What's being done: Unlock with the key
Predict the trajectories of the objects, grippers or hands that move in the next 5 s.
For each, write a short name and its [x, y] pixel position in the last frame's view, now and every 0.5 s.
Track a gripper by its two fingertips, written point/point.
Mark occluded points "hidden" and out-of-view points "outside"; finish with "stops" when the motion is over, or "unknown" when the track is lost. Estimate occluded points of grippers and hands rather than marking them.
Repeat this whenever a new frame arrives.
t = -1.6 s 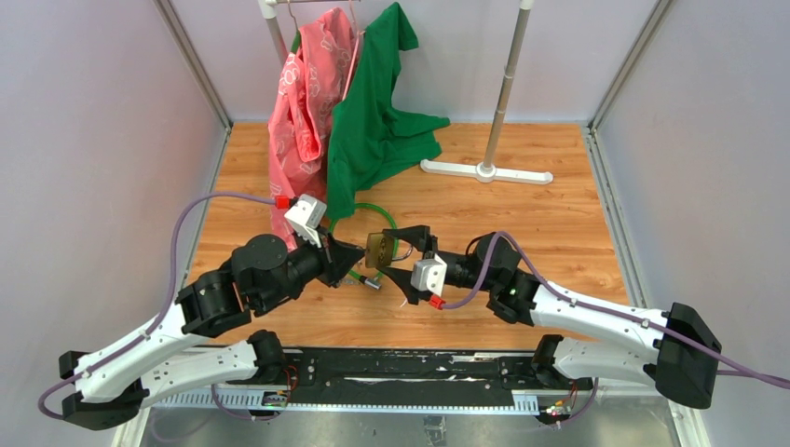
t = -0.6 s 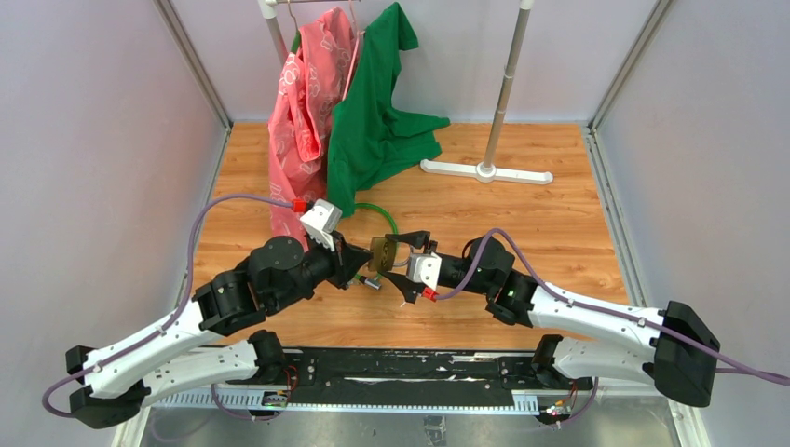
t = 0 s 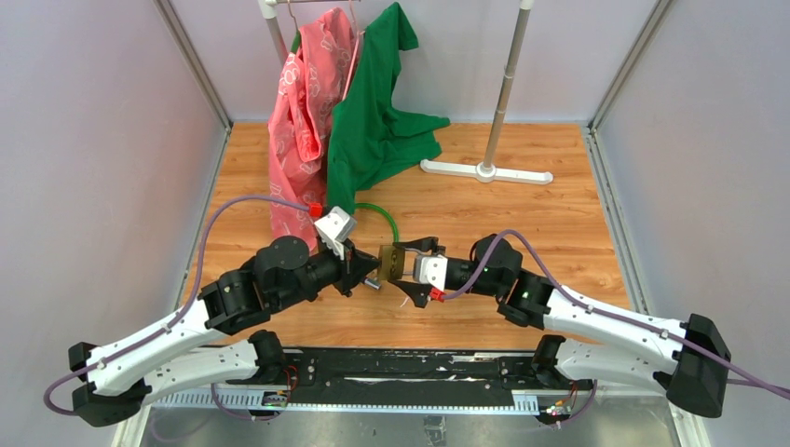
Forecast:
brass padlock: [395, 262] [401, 267] [407, 272] [408, 271] [407, 265] [406, 262] [406, 262] [403, 261] [379, 257] [366, 256] [368, 258]
robot's left gripper: [378, 260]/[378, 260] [387, 266]/[387, 266] [390, 268]/[390, 268] [377, 244]/[401, 276] [380, 241]/[408, 263] [389, 248]/[408, 261] [402, 253]/[407, 256] [400, 251]/[405, 254] [375, 246]/[380, 249] [362, 247]/[368, 250] [364, 252]/[369, 255]
robot's right gripper: [387, 279]/[390, 246] [396, 286]/[399, 253] [400, 288]/[403, 255] [398, 289]/[401, 256] [396, 280]/[401, 247] [396, 277]/[402, 244] [398, 277]/[404, 244] [398, 276]/[408, 239] [400, 271]/[415, 231] [404, 271]/[420, 232] [401, 280]/[414, 240]

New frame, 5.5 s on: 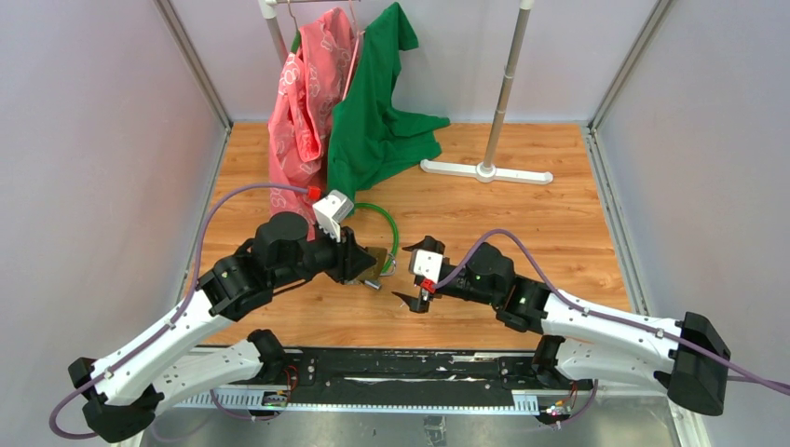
brass padlock: [377, 261] [381, 261] [384, 259] [384, 259] [384, 259] [386, 260] [392, 264] [404, 264] [421, 258] [435, 260] [459, 258]
robot's left gripper: [371, 255]/[375, 258] [376, 254]/[381, 257] [381, 251]/[386, 254] [381, 250]/[385, 254] [380, 251]/[385, 254] [383, 249]/[387, 253] [389, 253]/[392, 257] [403, 250]/[406, 255] [420, 245]/[423, 248] [434, 251]/[439, 252] [455, 247]/[460, 247]
robot's right gripper: [392, 291]/[401, 250] [385, 290]/[392, 252] [386, 291]/[389, 269] [393, 283]/[399, 259] [396, 273]/[399, 263] [400, 270]/[400, 269] [406, 281]/[406, 280] [416, 291]/[417, 290] [435, 297]/[456, 275] [469, 275]/[500, 264] [475, 267]/[508, 259]

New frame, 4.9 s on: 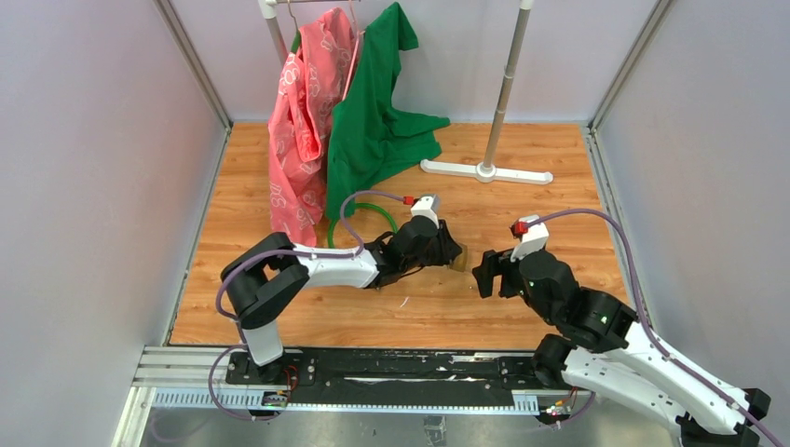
brass padlock: [458, 259] [460, 254] [460, 259] [460, 261] hidden hidden hidden [460, 261] [462, 260] [469, 259] [477, 257]
robot's left gripper: [455, 247]/[460, 248] [455, 242]/[460, 242] [445, 243]/[459, 241] [426, 239]/[454, 237] [370, 232]/[402, 231] [318, 252]/[354, 249] [311, 261]/[346, 257] [311, 263]/[345, 260] stops
robot's right gripper: [475, 268]/[507, 259] [474, 263]/[507, 255] [474, 262]/[506, 255] [471, 263]/[503, 256] [456, 268]/[488, 258] [437, 271]/[466, 261] [443, 275]/[470, 267] [461, 274]/[489, 268] [457, 273]/[484, 267] [446, 261]/[473, 254] [466, 257]/[494, 252]

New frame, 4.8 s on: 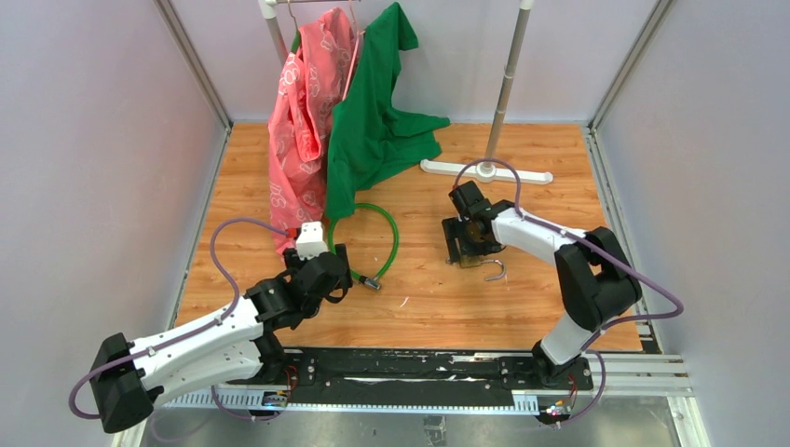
brass padlock: [473, 258] [487, 255] [492, 253] hidden hidden hidden hidden hidden hidden hidden hidden
small padlock key: [451, 261] [466, 257] [473, 256] hidden hidden hidden hidden hidden hidden hidden hidden
robot's left gripper: [313, 266]/[346, 263] [317, 268]/[348, 265] [322, 269]/[351, 267] [322, 273]/[349, 271] [301, 272]/[325, 265] [280, 264]/[305, 254] [246, 255]/[274, 241] stops
robot's right gripper: [457, 258]/[484, 253] [480, 254]/[509, 251] [466, 245]/[494, 243] [422, 261]/[445, 249] [372, 272]/[387, 254] [346, 290]/[351, 271] [331, 290]/[334, 276] [333, 289]/[336, 277] [337, 286]/[339, 278] [344, 281]/[346, 276] [347, 284]/[348, 280]

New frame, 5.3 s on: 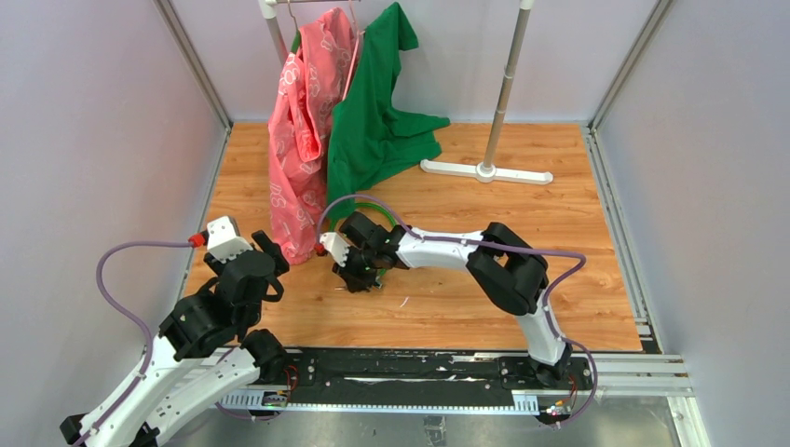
silver keys on a ring: [346, 288] [352, 288] [359, 289] [369, 273] hidden hidden hidden hidden hidden hidden [377, 253]
robot's left gripper: [249, 256]/[276, 243] [254, 255]/[281, 244] [272, 252]/[298, 245] [307, 247]/[330, 247] [338, 253]/[358, 246] [371, 241]/[385, 227] [379, 229]/[389, 215] [383, 227]/[390, 216] stops
robot's right gripper: [350, 290]/[351, 287] [355, 292]/[355, 292] [356, 287]/[356, 287] [372, 273]/[372, 273] [399, 256]/[399, 256] [403, 229]/[403, 229] [401, 226]/[401, 226] stops

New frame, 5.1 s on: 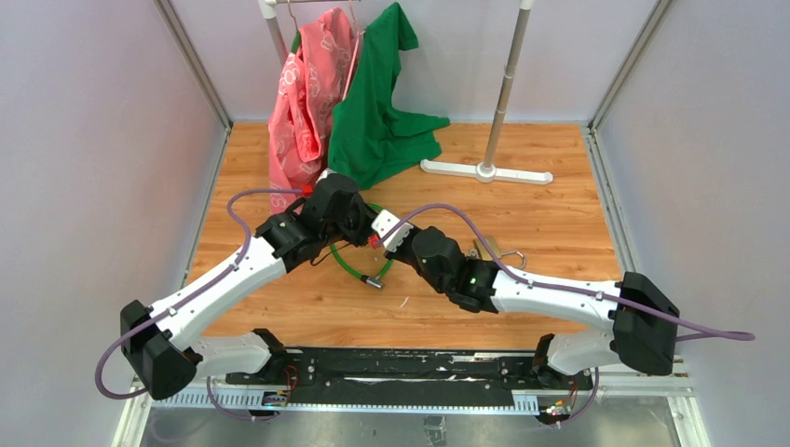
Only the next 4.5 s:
silver keys on a ring: [377, 253] hidden [353, 235] [358, 240] [369, 248] [386, 256] [392, 258] [394, 252] [395, 247] [396, 245]
robot's left gripper: [389, 224]/[391, 222] [390, 221]/[390, 221] [356, 227]/[356, 227] [343, 241]/[343, 241] [362, 249]/[362, 249] [377, 256]/[377, 256] [379, 259]/[379, 259] [386, 254]/[386, 254] [387, 247]/[387, 247] [386, 247]/[386, 247]
robot's right gripper: [396, 225]/[396, 225] [392, 232]/[406, 215] [406, 238]/[424, 218] [402, 251]/[418, 231] [413, 258]/[421, 236] [421, 271]/[421, 249] [424, 275]/[420, 254] [411, 266]/[408, 251] [402, 259]/[401, 245] [400, 254]/[401, 239]

